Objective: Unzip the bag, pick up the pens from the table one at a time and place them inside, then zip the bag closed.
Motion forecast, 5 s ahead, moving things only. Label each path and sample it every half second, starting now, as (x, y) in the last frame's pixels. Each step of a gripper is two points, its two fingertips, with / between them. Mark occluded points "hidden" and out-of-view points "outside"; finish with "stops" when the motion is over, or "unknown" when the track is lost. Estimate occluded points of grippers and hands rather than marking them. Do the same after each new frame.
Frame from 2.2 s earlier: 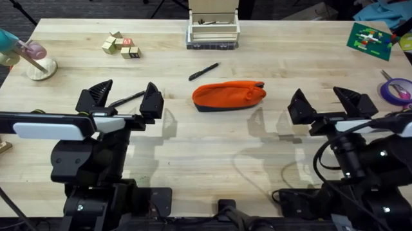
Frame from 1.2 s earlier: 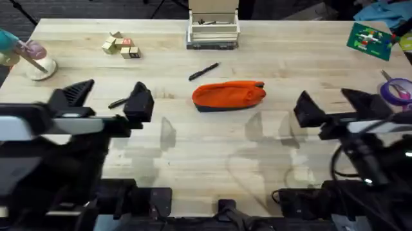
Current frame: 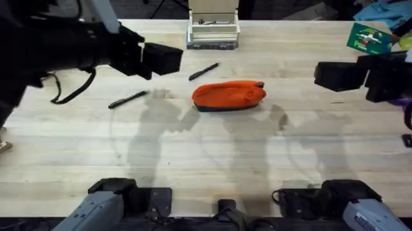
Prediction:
robot's left gripper: (145, 37)/(178, 51) (172, 48)/(190, 77) (187, 57)/(195, 86) (195, 72)/(201, 95) (204, 73)/(208, 96) (204, 73)/(208, 97) (205, 82)/(207, 98) (207, 90)/(207, 90) stops
robot's right gripper: (319, 66)/(361, 62) (322, 58)/(364, 54) (322, 58)/(364, 54) (322, 58)/(364, 53) (322, 58)/(364, 53) (322, 57)/(365, 52) (322, 56)/(366, 51) (320, 56)/(362, 51) (299, 58)/(328, 60) (292, 64)/(315, 79) (269, 77)/(293, 92)

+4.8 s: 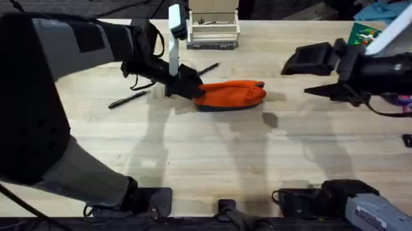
robot's right gripper: (285, 70)/(307, 87) (248, 85)/(273, 95) (238, 84)/(261, 98) (239, 86)/(264, 98) (241, 87)/(263, 96) (242, 89)/(258, 93) (249, 91)/(252, 91) (251, 92)/(253, 92) (254, 85)/(255, 85) (249, 81)/(249, 81) (221, 76)/(221, 76)

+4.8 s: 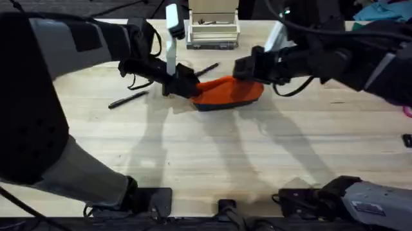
robot's left gripper: (204, 89)/(204, 89) (204, 89)/(204, 89) (204, 89)/(204, 89) (203, 89)/(203, 89) (204, 89)/(204, 89) (204, 79)/(208, 101) (202, 80)/(206, 101) (179, 53)/(188, 81) (168, 45)/(180, 75) stops
robot's right gripper: (236, 74)/(236, 74) (203, 83)/(203, 83) (194, 82)/(194, 82) (182, 80)/(206, 73) (196, 80)/(228, 63) (214, 75)/(248, 55) (221, 79)/(253, 52) (228, 70)/(255, 43) (235, 76)/(244, 30) (236, 61)/(240, 39) (232, 60)/(232, 60)

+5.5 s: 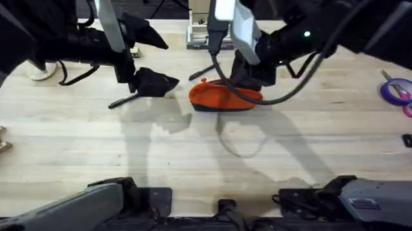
robot's left gripper: (168, 46)/(180, 77) (168, 46)/(180, 77) (168, 46)/(180, 77) (168, 46)/(180, 77) (168, 46)/(180, 77) (168, 46)/(180, 77) (165, 50)/(177, 80) (138, 66)/(152, 94) (112, 73)/(130, 99) (101, 75)/(122, 99) (101, 75)/(122, 99)
robot's right gripper: (229, 76)/(229, 76) (226, 85)/(226, 85) (224, 83)/(224, 83) (223, 91)/(223, 91) (222, 105)/(225, 79) (222, 104)/(225, 78) (224, 84)/(233, 52) (233, 70)/(248, 28) stops

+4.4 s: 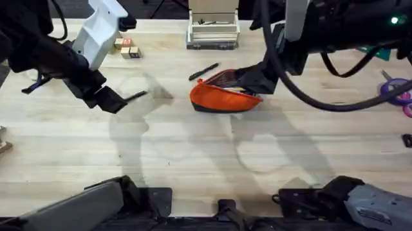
black pen: (129, 99) (129, 99) (129, 99) (129, 99) (129, 100) (133, 95) (149, 77) (183, 60) (215, 63) (247, 66) (248, 77)
robot's left gripper: (101, 75)/(122, 99) (101, 75)/(122, 99) (113, 87)/(129, 107) (125, 97)/(138, 114) (129, 99)/(132, 103) (134, 103)/(134, 103) (148, 75)/(148, 75) (186, 59)/(186, 59) (230, 65)/(230, 65) (252, 65)/(252, 65) (250, 76)/(250, 76)
robot's right gripper: (233, 69)/(249, 28) (233, 69)/(249, 28) (232, 69)/(249, 28) (232, 69)/(249, 28) (232, 69)/(249, 28) (232, 68)/(249, 28) (242, 60)/(264, 12) (257, 66)/(283, 13) (291, 91)/(323, 31) (293, 89)/(327, 30) (293, 89)/(327, 30)

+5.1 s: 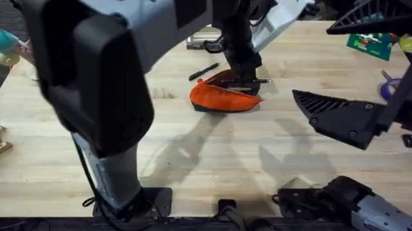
black pen: (246, 81) (238, 89) (237, 92) stops
robot's left gripper: (248, 80)/(248, 80) (232, 89)/(232, 89) (226, 76)/(237, 99) (226, 75)/(237, 98) (204, 39)/(221, 62) (185, 32)/(205, 52) (188, 32)/(207, 52) (188, 33)/(206, 53) (187, 43)/(204, 59) (188, 52)/(204, 67) (195, 65)/(209, 78)

